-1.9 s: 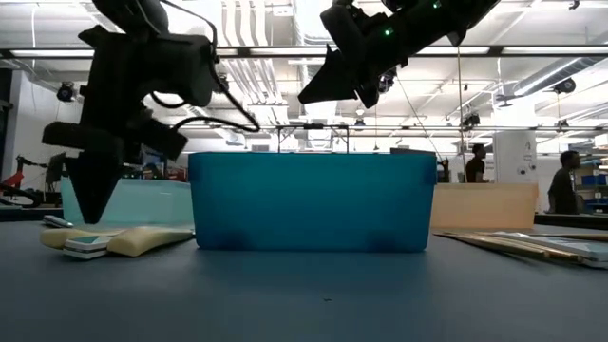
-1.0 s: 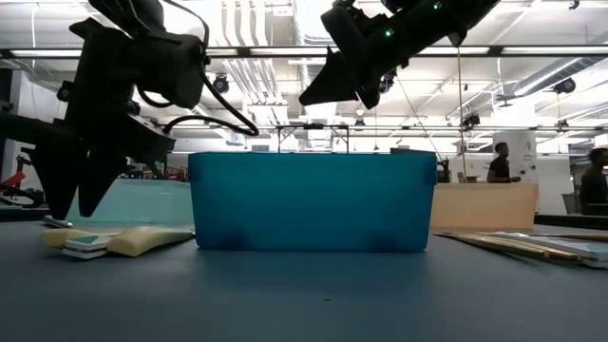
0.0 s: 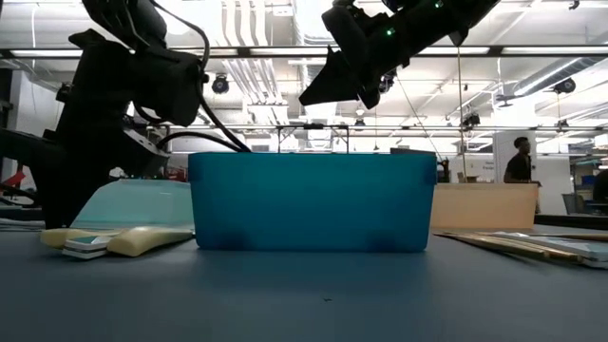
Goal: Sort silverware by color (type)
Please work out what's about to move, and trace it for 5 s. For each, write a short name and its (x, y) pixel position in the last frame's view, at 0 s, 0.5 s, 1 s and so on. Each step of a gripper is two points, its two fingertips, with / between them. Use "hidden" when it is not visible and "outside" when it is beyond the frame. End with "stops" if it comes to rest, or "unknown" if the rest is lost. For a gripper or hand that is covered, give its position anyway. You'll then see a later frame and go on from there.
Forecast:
serrated knife with teal and white handle: (40, 224) (46, 212) (144, 124) (202, 36) (223, 29) (245, 36) (283, 39) (292, 41) (295, 41) hidden hidden
robot's left gripper: (57, 235)/(56, 236) (73, 209)/(72, 209) (157, 117)/(156, 117) outside outside outside outside outside outside (287, 21)/(276, 10) (281, 56)/(274, 45)
robot's right gripper: (301, 101)/(302, 101) (301, 101)/(302, 101) (299, 98)/(299, 98) (281, 54)/(281, 55) outside outside outside outside outside outside (284, 18)/(284, 18)

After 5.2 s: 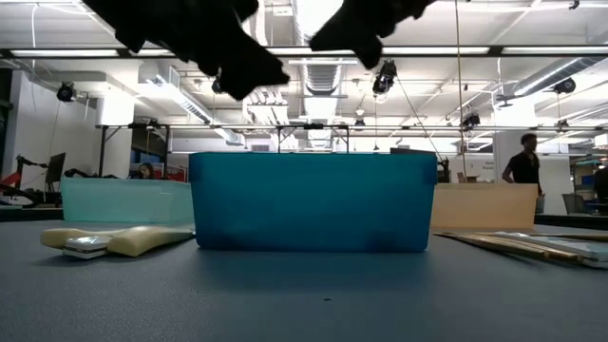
dark blue plastic bin: (313, 201) (313, 201) (313, 201) (313, 201) (313, 201) (313, 201) (313, 201) (313, 201) (313, 201) (313, 201) (294, 202)
robot's left gripper: (287, 81)/(281, 71) (306, 153)/(307, 144) (306, 194)/(315, 191) (312, 191)/(328, 186) (329, 172)/(348, 165) (343, 171)/(364, 163) (313, 196)/(329, 202) (300, 211)/(317, 217) (305, 215)/(324, 221) (307, 231)/(320, 235) (310, 231)/(311, 231)
robot's right gripper: (312, 47)/(312, 47) (342, 64)/(342, 64) (386, 75)/(386, 75) (403, 67)/(403, 68) (402, 68)/(402, 68) (402, 69)/(402, 69) (409, 81)/(408, 81) stops

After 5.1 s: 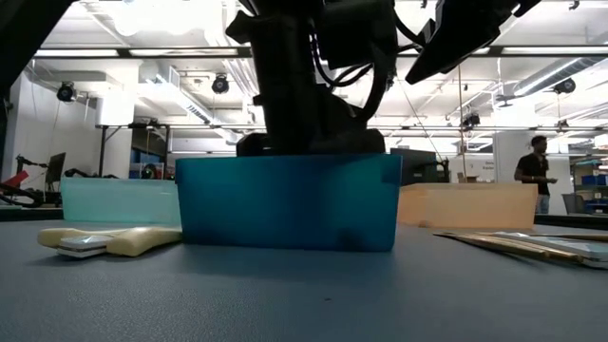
serrated knife with teal and white handle: hidden hidden (293, 31) (265, 10) (243, 3) (233, 5) (226, 8) (229, 9) (220, 13) (321, 118) (401, 208)
robot's left gripper: (310, 226)/(311, 226) (311, 151)/(311, 151) (318, 31)/(318, 31) outside outside outside outside outside outside outside outside
robot's right gripper: (408, 80)/(408, 80) (414, 79)/(414, 79) (436, 51)/(436, 51) outside outside outside outside outside outside outside outside

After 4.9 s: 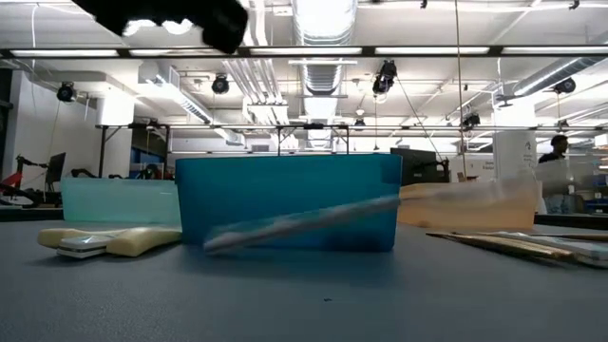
serrated knife with teal and white handle: (401, 202) (399, 233) (397, 263) (397, 265) (400, 268) (399, 272) (387, 275) (378, 277) (368, 278) (363, 278) (359, 277)
robot's left gripper: outside (207, 9)/(207, 9) outside outside (239, 80)/(238, 80) (291, 144)/(276, 159) (283, 182)/(255, 205) (293, 238)/(268, 270) (272, 287)/(261, 301) (263, 274)/(261, 276) (272, 99)/(271, 99)
robot's right gripper: outside (406, 22)/(406, 22) (470, 190)/(470, 190) (406, 260)/(406, 260) (422, 274)/(422, 274) (375, 255)/(375, 254) (325, 251)/(325, 251) (313, 150)/(313, 150) (289, 36)/(289, 36) outside outside

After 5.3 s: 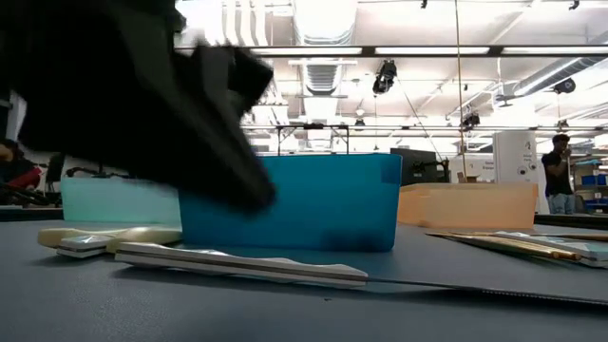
robot's left gripper: (270, 197)/(266, 199) (303, 235)/(283, 259) (279, 292)/(264, 310) (268, 238)/(265, 239) outside outside outside outside outside outside outside

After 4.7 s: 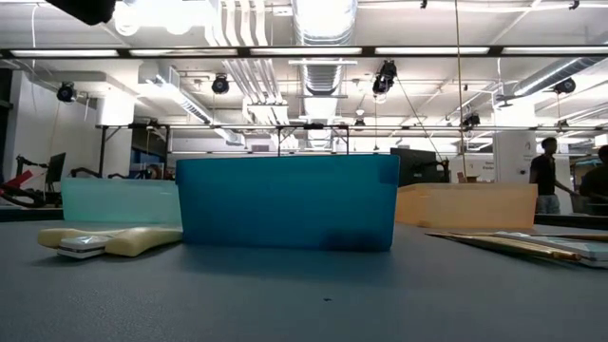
serrated knife with teal and white handle: hidden hidden hidden hidden hidden (424, 131) (437, 152) (447, 169) (449, 176) (452, 182) (453, 186)
robot's left gripper: outside outside outside outside outside outside (239, 10)/(243, 10) (239, 23)/(243, 23) stops
robot's right gripper: outside outside outside outside outside (409, 120)/(409, 121) (424, 166)/(425, 166) (443, 186)/(444, 186) stops

